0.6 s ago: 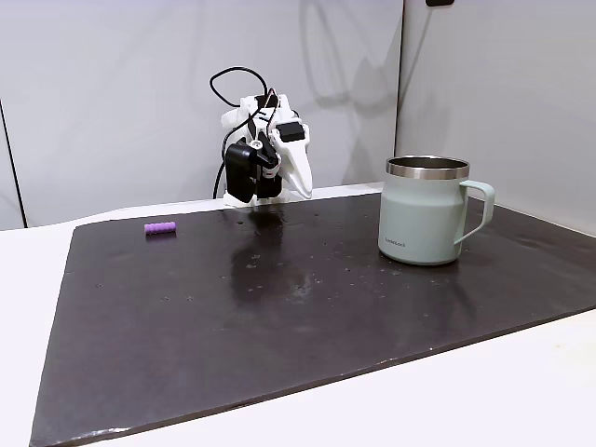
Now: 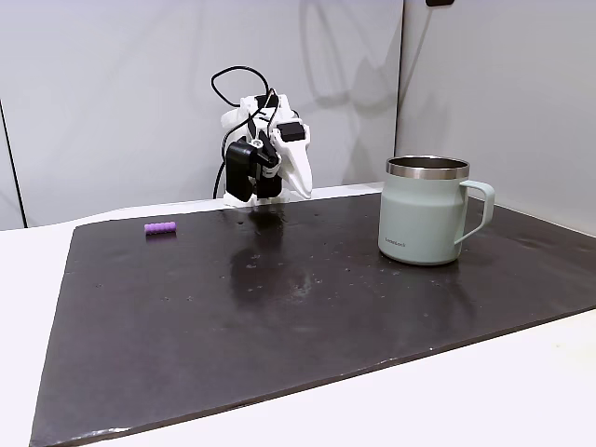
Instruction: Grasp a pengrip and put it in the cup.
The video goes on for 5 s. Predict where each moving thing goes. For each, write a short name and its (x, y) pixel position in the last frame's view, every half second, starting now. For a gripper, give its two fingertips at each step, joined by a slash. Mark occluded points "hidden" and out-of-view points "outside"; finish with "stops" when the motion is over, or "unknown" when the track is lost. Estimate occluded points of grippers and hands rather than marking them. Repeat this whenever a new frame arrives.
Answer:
purple pen grip: (160, 227) (160, 227) (160, 227) (160, 227) (160, 227) (160, 227) (160, 228) (161, 228) (151, 186) (171, 113) (247, 84)
white robot gripper: (309, 197)/(305, 196) (266, 164)/(265, 163) (223, 132)/(224, 130) (175, 129)/(180, 128) (153, 175)/(159, 171) (151, 214)/(155, 205) (151, 229)/(154, 219) (156, 231)/(156, 224) (146, 188)/(147, 183) (165, 113)/(169, 110) (242, 83)/(243, 82)

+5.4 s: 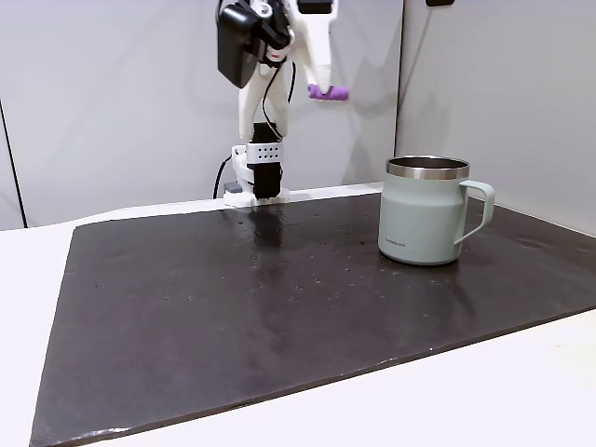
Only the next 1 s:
purple pen grip: (328, 92) (418, 113) hidden
white robot gripper: (325, 92)/(319, 91) (418, 113)/(410, 112) (458, 94)/(424, 118)

